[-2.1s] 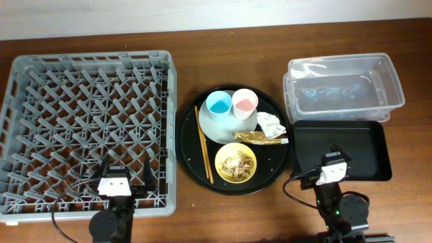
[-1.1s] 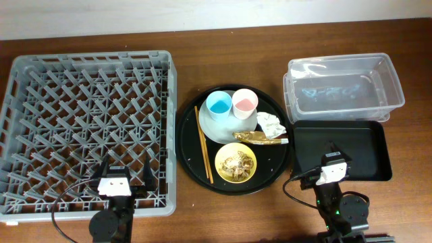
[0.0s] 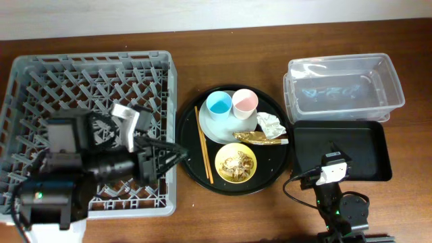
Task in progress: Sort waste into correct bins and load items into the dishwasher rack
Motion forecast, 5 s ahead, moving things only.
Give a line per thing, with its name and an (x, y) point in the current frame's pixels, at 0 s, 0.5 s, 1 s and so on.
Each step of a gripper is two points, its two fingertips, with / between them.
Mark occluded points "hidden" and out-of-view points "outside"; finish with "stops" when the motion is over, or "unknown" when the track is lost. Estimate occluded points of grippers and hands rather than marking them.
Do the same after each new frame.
wooden chopstick: (203, 143) (203, 143) (203, 143) (202, 143) (201, 143) (185, 132) (165, 120) (158, 119) (159, 126) hidden hidden
robot's left gripper: (178, 146)/(184, 150) (182, 143)/(196, 142) (205, 141)/(208, 141) (201, 147)/(204, 147) (200, 150)/(203, 150) (197, 144)/(197, 144) (161, 123)/(161, 123) (158, 129)/(158, 129) (158, 134)/(161, 134) (157, 122)/(189, 120) (193, 143)/(205, 141)

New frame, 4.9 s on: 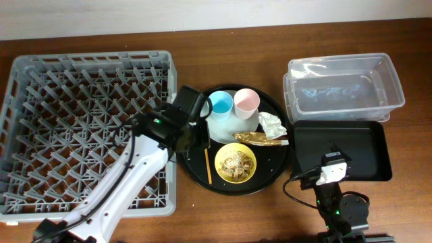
wooden chopstick: (205, 146) (205, 146) (205, 146) (203, 146) (193, 139) (156, 119) (159, 138) stops
robot's left gripper: (191, 138)/(203, 137) (198, 145)/(209, 144) (200, 146)/(210, 145) (200, 151)/(206, 150) (204, 145)/(204, 145) (152, 130)/(152, 130) (158, 140)/(158, 140) (149, 130)/(168, 130) (137, 122)/(175, 120) stops
robot's right gripper: (294, 149)/(329, 142) (294, 149)/(329, 142) (294, 149)/(329, 142) (294, 149)/(329, 142) (294, 149)/(329, 142) (294, 149)/(329, 142) (294, 149)/(329, 142) (294, 149)/(329, 142) (294, 149)/(329, 142) (289, 150)/(324, 139) (297, 125)/(335, 117)

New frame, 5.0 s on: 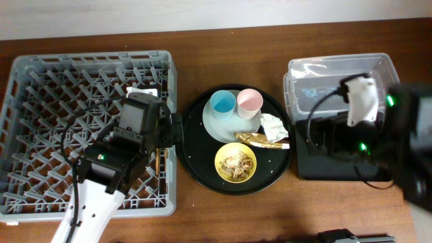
crumpled white napkin: (274, 127) (274, 127) (274, 127) hidden hidden (321, 101) stops
robot's right gripper: (297, 125)/(335, 117) (266, 144)/(290, 140) (260, 134)/(285, 130) (267, 134)/(269, 134) (316, 84)/(316, 84) (294, 90)/(324, 94) (284, 149)/(291, 164) (266, 150)/(273, 162) (266, 152)/(271, 164) (251, 128)/(276, 145) (256, 134)/(269, 154)

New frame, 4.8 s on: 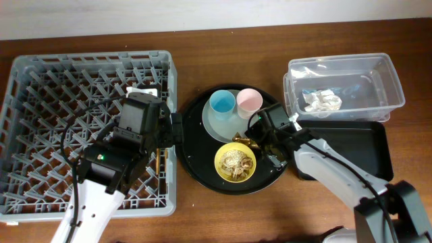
gold wrapper: (259, 144) (259, 144) (273, 132) (307, 101) (328, 82) stops
yellow bowl: (236, 163) (236, 163) (236, 163) (236, 163) (236, 163) (236, 163) (236, 163) (236, 163) (236, 162) (242, 159) (248, 156)
food scraps: (237, 165) (237, 165) (237, 165) (237, 165) (237, 165) (237, 165) hidden hidden (237, 165) (243, 161) (249, 159)
robot's right gripper: (252, 132)/(272, 155) (258, 136)/(270, 155) (269, 121)/(269, 121) (350, 81)/(350, 81) (317, 77)/(339, 99) (220, 158)/(241, 150) (219, 182)/(238, 173) (218, 177)/(232, 169) (216, 183)/(224, 175) (234, 172)/(240, 168) (233, 171)/(238, 168)

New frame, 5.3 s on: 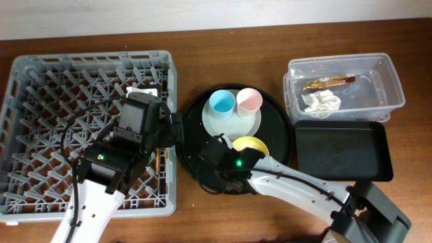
yellow bowl: (248, 157) (248, 156) (250, 158) (257, 163) (295, 151) (329, 139) (342, 134) (348, 133) (354, 132) (326, 142) (289, 156)
food scraps: (249, 159) (249, 159) hidden hidden (321, 146) (330, 144) (346, 140) (347, 146) (348, 153) stops
robot's right gripper: (232, 170)/(237, 166) (234, 174)/(239, 170) (237, 172)/(238, 172) (241, 176)/(241, 176) (263, 149)/(263, 149) (335, 128)/(335, 128) (345, 127)/(345, 127) (347, 123)/(347, 123) (371, 127)/(371, 127) (370, 128)/(370, 128) (314, 126)/(314, 126)

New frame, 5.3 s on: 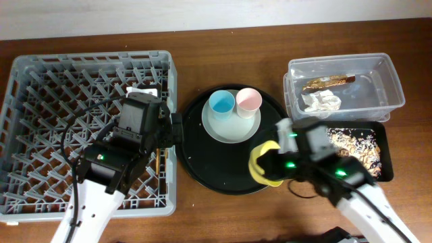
yellow bowl: (267, 164) (240, 169) stops
pink cup: (248, 103) (248, 103) (248, 103) (248, 103) hidden hidden hidden (279, 122) (264, 123) (238, 125) (213, 126)
robot's left gripper: (137, 122)/(176, 120) (137, 122)/(176, 120) (137, 122)/(176, 120) (137, 122)/(176, 120) (137, 122)/(176, 120) (137, 122)/(176, 120) (137, 122)/(176, 120) (137, 122)/(176, 120) (137, 122)/(176, 120) (171, 107)/(203, 112) (193, 108)/(190, 136)
robot's right gripper: (259, 162)/(259, 162) (226, 169)/(240, 165) (238, 158)/(252, 153) (236, 101)/(263, 89) (240, 110)/(253, 99) (244, 114)/(249, 109) (255, 97)/(256, 97) (277, 129)/(277, 129) (272, 131)/(272, 131) (274, 151)/(274, 150) (231, 142)/(231, 142)

